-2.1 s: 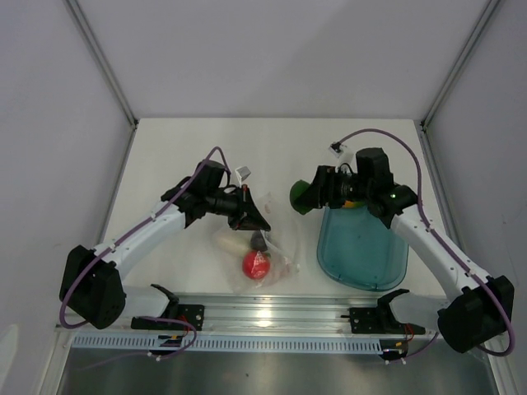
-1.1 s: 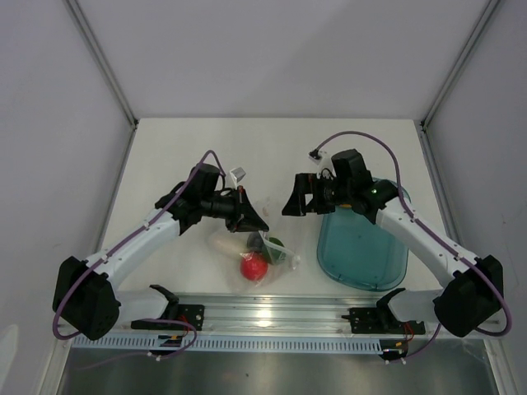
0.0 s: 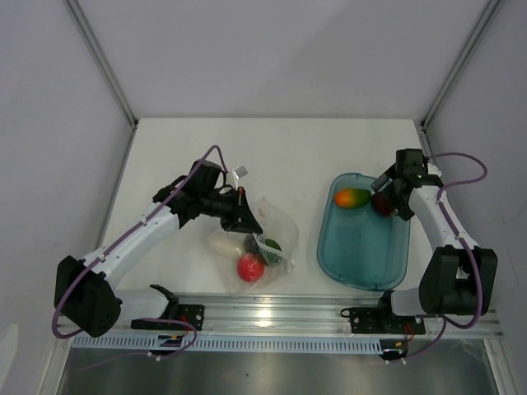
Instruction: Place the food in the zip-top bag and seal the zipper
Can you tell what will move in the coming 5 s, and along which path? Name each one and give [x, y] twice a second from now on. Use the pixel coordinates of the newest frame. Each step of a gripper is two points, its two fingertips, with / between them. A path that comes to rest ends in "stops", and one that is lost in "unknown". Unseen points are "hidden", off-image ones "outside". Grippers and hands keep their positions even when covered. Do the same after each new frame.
green pepper: [269, 252] [268, 254] [267, 254] [265, 254] [263, 254] [268, 250] [274, 247] [279, 243] [278, 247] [273, 254] [273, 256]
dark red apple: [384, 203] [384, 203] [385, 205] [378, 197] [367, 189] [338, 198] [309, 207] [282, 217] [282, 221] [282, 229] [283, 232]
bright red tomato: [250, 267] [247, 269] [245, 269] [244, 269] [242, 269] [249, 266] [255, 262] [262, 258] [258, 260] [249, 263] [249, 263]
white radish: [228, 246] [226, 247] [225, 247] [224, 247] [222, 247] [229, 245] [236, 242] [242, 240] [237, 240] stops
dark round fruit: [254, 244] [252, 245] [251, 245] [250, 246] [248, 246] [254, 243] [260, 239] [265, 235] [262, 236] stops
robot's left gripper: [262, 231]/[262, 231] [257, 239]/[257, 239] [257, 239]/[257, 239] [258, 236]/[258, 236] [260, 234]/[260, 234] [262, 233]/[262, 233] [264, 228]/[264, 228] [267, 221]/[267, 221] stops
robot's right gripper: [379, 191]/[399, 212] [383, 192]/[402, 212] [380, 193]/[398, 212] [374, 194]/[390, 212] [363, 179]/[381, 194] [322, 190]/[338, 199] [287, 205]/[302, 205] [276, 216]/[291, 212] [275, 217]/[293, 213] [281, 203]/[302, 200] [330, 180]/[351, 192]

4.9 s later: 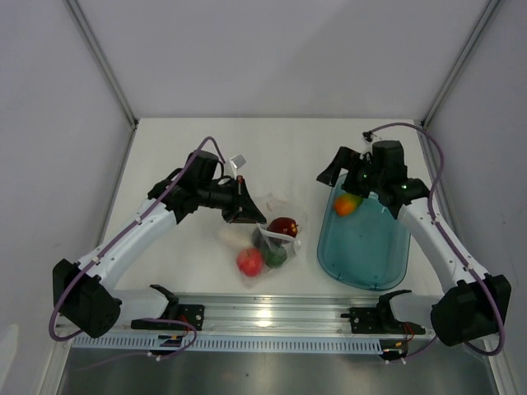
clear zip-top bag: [263, 239] [263, 240] [263, 242] [263, 243] [263, 243] [262, 243] [261, 242] [259, 241] [250, 243] [249, 243] [253, 243]
green pepper: [273, 254] [271, 260] [269, 261] [268, 262] [268, 263] [268, 262] [268, 262] [268, 261] [265, 257] [263, 259] [267, 261]
dark red apple: [282, 230] [283, 236] [282, 238] [281, 239] [281, 239] [281, 239] [282, 239] [281, 241] stops
orange-green mango: [349, 202] [349, 202] [350, 202] [352, 204] [355, 204] [349, 199] [309, 209] [283, 226] [278, 224] stops
bright red tomato: [249, 263] [246, 263] [244, 264] [244, 264] [244, 264] [244, 264] [244, 264] [244, 263] [241, 263] [239, 264] [243, 268]
white radish: [236, 239] [236, 239] [236, 239] [236, 239] [236, 239] [235, 239] [235, 239] [235, 239] [226, 241] [224, 242] [228, 246]
dark round fruit: [262, 238] [261, 241] [260, 242] [259, 243] [259, 243] [259, 243] [260, 242] [260, 240] [253, 238] stops
robot's right gripper: [318, 178]/[341, 186] [338, 196]/[357, 211] [347, 197]/[363, 214] [345, 198]/[360, 215] [345, 201]/[356, 213] [341, 190]/[353, 201] [294, 210]/[302, 211] [283, 235]/[288, 232] [274, 235]/[283, 233] [275, 225]/[286, 223] [276, 226]/[288, 224]

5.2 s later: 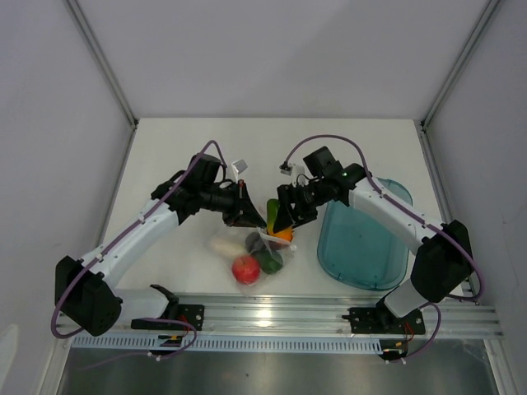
clear zip-top bag: [254, 244] [254, 243] [254, 244] [254, 244] [254, 244] [254, 242] [259, 230] [254, 224] [256, 222] [263, 233] [263, 245]
green pepper: [269, 261] [268, 262] [268, 262] [268, 262] [268, 262] [270, 258] [280, 241] [275, 233] [275, 229] [280, 239] [280, 249]
dark red apple: [278, 239] [279, 239] [280, 238] [279, 237] [279, 237] [278, 233] [268, 213] [243, 218] [245, 220] [248, 222] [246, 235]
orange-green mango: [278, 222] [272, 230] [246, 231] [246, 231] [246, 231] [246, 231] [246, 233] [241, 242] [247, 243] [254, 249] [253, 262]
bright red tomato: [245, 269] [244, 268] [243, 267] [243, 267] [243, 267] [246, 266] [266, 259] [264, 253] [271, 249] [277, 262] [278, 274]
white radish: [229, 247] [228, 244] [228, 244] [228, 244] [228, 244] [230, 245] [241, 251] hidden hidden hidden hidden
dark round fruit: [255, 242] [256, 242] [259, 245] [259, 245] [259, 245] [260, 243] [265, 231] [257, 220] [256, 216] hidden hidden
robot's left gripper: [266, 225]/[266, 225] [266, 225]/[266, 225] [265, 225]/[265, 225] [265, 225]/[265, 225] [265, 225]/[265, 225] [265, 225]/[265, 225] [253, 212]/[253, 212] [242, 228]/[242, 228] [233, 211]/[234, 210] [232, 186]/[244, 202] [249, 192]/[253, 225]
robot's right gripper: [275, 230]/[287, 228] [267, 239]/[284, 234] [277, 220]/[298, 216] [285, 247]/[300, 243] [282, 249]/[293, 246] [284, 250]/[287, 249] [278, 209]/[278, 209] [272, 218]/[272, 218] [268, 203]/[269, 203] [268, 215]/[268, 215] [268, 236]/[268, 236]

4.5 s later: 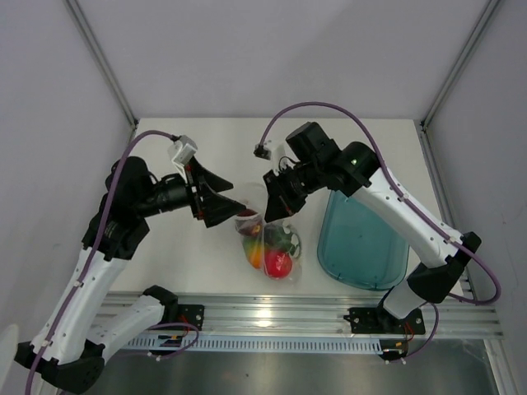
clear zip-top bag: [263, 234] [263, 246] [264, 258] [265, 262] [265, 267] [263, 268] [260, 264] [258, 260] [260, 258] [263, 256] [277, 255]
green pepper: [280, 239] [280, 250] [279, 260] [278, 264] [279, 267] [278, 264] [276, 257] [274, 251] [276, 246] [275, 241] [281, 235]
dark red apple: [248, 222] [246, 236] [244, 250] [244, 247] [244, 253] [242, 255] [238, 258] [234, 260] [236, 256] [244, 262] [265, 272]
orange-green mango: [254, 250] [253, 264] [252, 276] [250, 275] [251, 280] [253, 282] [255, 281] [257, 280] [261, 275] [273, 270] [296, 262]
bright red tomato: [278, 263] [278, 276] [279, 287] [275, 289] [277, 292] [280, 289] [283, 281] [287, 273] [290, 266] [294, 253] [305, 236]
dark round fruit: hidden hidden [259, 257] hidden hidden [258, 260] [256, 259] [255, 257] [256, 252] [259, 253] [273, 256]
robot's left gripper: [234, 185]/[246, 205] [250, 192]/[254, 226] [265, 203]/[257, 237] [267, 214]/[257, 248] [276, 221]/[264, 248] [268, 237]/[267, 241] [262, 241]/[262, 241] [265, 232]/[265, 232] [268, 230]/[268, 230] [268, 232]/[268, 232] [267, 238]/[267, 238]
robot's right gripper: [267, 218]/[267, 218] [268, 237]/[268, 237] [267, 242]/[267, 242] [266, 247]/[266, 247] [266, 248]/[266, 248] [271, 248]/[271, 247] [266, 239]/[284, 224] [285, 233]/[305, 220] [279, 232]/[284, 226] [278, 222]/[278, 222] [274, 214]/[274, 214]

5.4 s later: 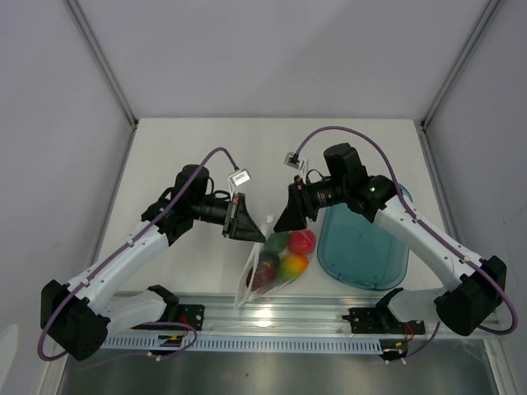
clear zip-top bag: [275, 259] [273, 261] [270, 262] [269, 260] [267, 256] [266, 255] [265, 255] [265, 255] [265, 256] [265, 255] [269, 250]
dark red apple: [260, 276] [257, 277] [253, 277] [248, 273] [244, 269] [243, 267] [242, 267] [243, 267] [243, 266] [243, 266] [247, 264]
orange-green mango: [291, 267] [289, 270] [285, 273] [282, 275] [279, 274] [278, 273] [278, 272] [278, 272] [278, 273] [278, 273] [282, 268]
bright red tomato: [301, 241] [301, 245] [301, 250] [301, 253] [301, 255] [300, 255] [300, 254] [300, 254] [301, 256] [301, 255] [302, 247]
robot's left gripper: [266, 239]/[266, 239] [265, 240]/[265, 240] [263, 233]/[265, 236] [258, 212]/[263, 220] [256, 209]/[262, 219] [258, 219]/[261, 224] [259, 217]/[262, 223] stops
robot's right gripper: [274, 228]/[279, 220] [271, 229]/[272, 226] [268, 229]/[268, 229] [263, 233]/[263, 233] [261, 228]/[261, 228] [260, 228]/[260, 228] [260, 229]/[260, 229] [261, 229]/[261, 229] [261, 232]/[262, 232] [262, 229]/[262, 229] [264, 220]/[264, 220]

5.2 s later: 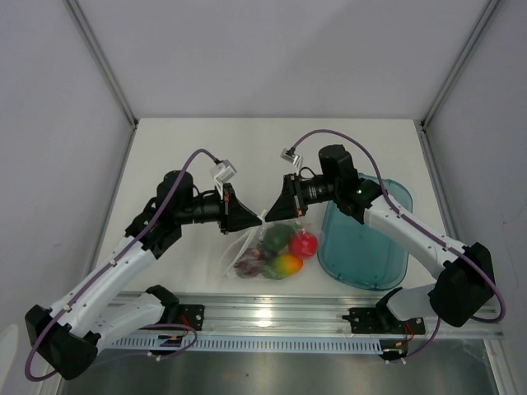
clear zip-top bag: [270, 249] [271, 246] [271, 247] [271, 248] [271, 250] [271, 251] [267, 250] [260, 249] [258, 249] [262, 248] [269, 246]
green pepper: [278, 236] [278, 233] [278, 234] [278, 235] [278, 236] [279, 237] [278, 238] [272, 239] [268, 239] [270, 240] [274, 241]
dark red apple: [249, 263] [249, 261] [249, 263] [249, 263] [248, 262] [248, 261] [245, 260] [238, 257] [237, 255] [242, 253] [248, 252]
orange-green mango: [283, 266] [283, 263] [283, 263] [283, 264] [283, 265] [282, 266] [278, 267] [267, 268] [259, 268] [261, 269] [265, 269]
bright red tomato: [303, 244] [303, 241] [302, 240] [302, 241] [304, 245] [305, 248] [302, 249] [292, 251] [284, 252] [285, 254] [288, 255]
dark round fruit: [266, 251] [266, 248] [265, 249] [265, 250] [265, 251] [265, 251] [262, 251] [254, 251] [250, 251] [254, 250] [260, 249]
robot's left gripper: [261, 220]/[262, 220] [260, 222]/[261, 222] [260, 228]/[260, 228] [260, 230]/[261, 230] [261, 229]/[261, 230] [262, 230]/[262, 230] [261, 228]/[262, 228] [261, 227]/[261, 228] [257, 230]/[258, 231] [251, 234]/[251, 234] [246, 237]/[247, 238]
robot's right gripper: [266, 217]/[266, 217] [271, 207]/[271, 207] [273, 214]/[275, 210] [267, 213]/[268, 209] [264, 221]/[264, 219] [262, 223]/[262, 223] [263, 217]/[263, 217] [276, 208]/[276, 208] [282, 210]/[282, 210] [292, 207]/[292, 207] [301, 207]/[301, 207]

